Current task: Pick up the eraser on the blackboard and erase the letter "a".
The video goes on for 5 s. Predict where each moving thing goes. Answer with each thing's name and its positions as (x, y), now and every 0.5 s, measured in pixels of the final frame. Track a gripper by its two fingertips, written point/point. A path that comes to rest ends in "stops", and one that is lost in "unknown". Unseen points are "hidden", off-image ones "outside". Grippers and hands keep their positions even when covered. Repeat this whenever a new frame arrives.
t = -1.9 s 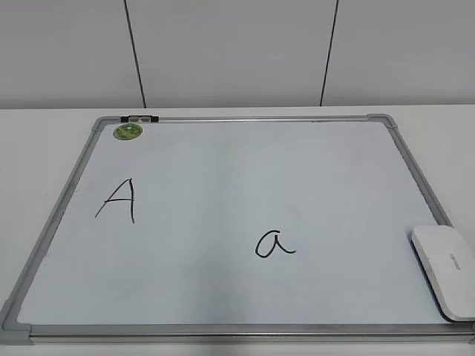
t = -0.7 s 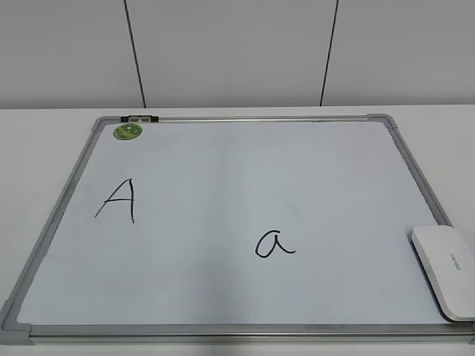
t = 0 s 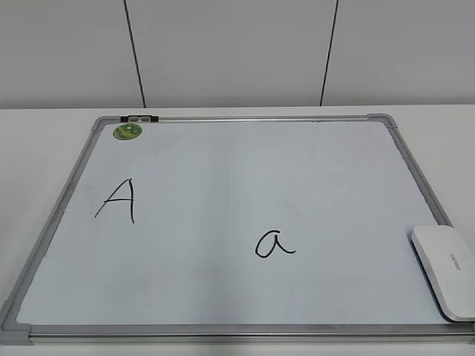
robot's left gripper: outside outside (10, 156)/(61, 159) (51, 172)/(88, 174) (64, 174)/(91, 174) (74, 181)/(95, 179) (74, 186)/(92, 182) (77, 186)/(90, 183) (81, 188)/(89, 187) (85, 187)/(87, 187) (85, 187)/(87, 187)

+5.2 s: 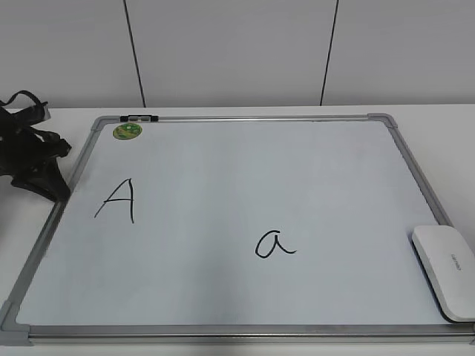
white board eraser: (450, 272) (450, 272) (450, 272) (450, 272) (450, 272) (450, 272) (451, 271) (452, 269) (402, 252) (349, 236) (315, 232)
robot's right gripper: outside outside (461, 231)/outside (449, 258)/outside (438, 270)/outside (431, 280)/outside (432, 280)/(472, 280) (433, 277)/(474, 276) (427, 248)/(469, 246) (334, 233)/(367, 221) (292, 239)/(320, 224)

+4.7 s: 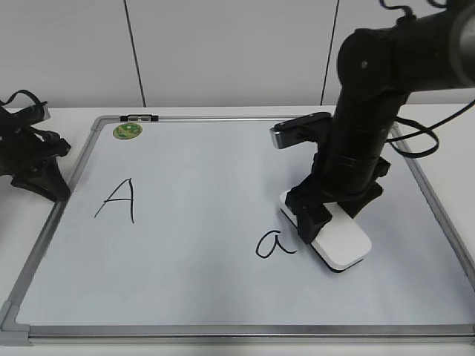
white board eraser: (326, 228) (307, 236) (278, 253) (275, 250) (292, 233) (299, 222) (267, 234) (272, 246) (275, 254) (284, 248) (297, 240)
robot's right gripper: (305, 238)/(334, 222) (290, 242)/(317, 226) (253, 274)/(278, 249) (243, 273)/(268, 247) (281, 241)/(308, 223) (275, 228)/(303, 211) (240, 247)/(268, 226) (253, 271)/(280, 246) (260, 269)/(286, 244) (265, 265)/(292, 241) (278, 256)/(305, 235)

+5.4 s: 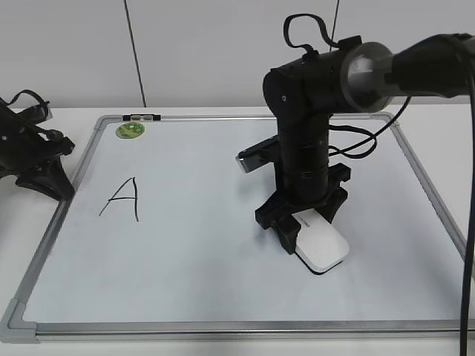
white board eraser: (309, 234) (330, 196) (387, 173) (427, 166) (417, 176) (415, 181) (412, 185) stops
robot's left gripper: (86, 187)/(88, 187) (86, 187)/(88, 187) (86, 187)/(88, 187) (86, 188)/(88, 187) (86, 188)/(88, 187) (85, 188)/(88, 187) (74, 175)/(93, 171) (46, 99)/(73, 94) outside outside outside
robot's right gripper: (293, 248)/(321, 229) (309, 210)/(338, 192) (376, 183)/(411, 175) (405, 168)/(442, 166) (397, 186)/(431, 185) (391, 183)/(430, 181) (394, 134)/(433, 131) (416, 62)/(457, 61) outside outside outside

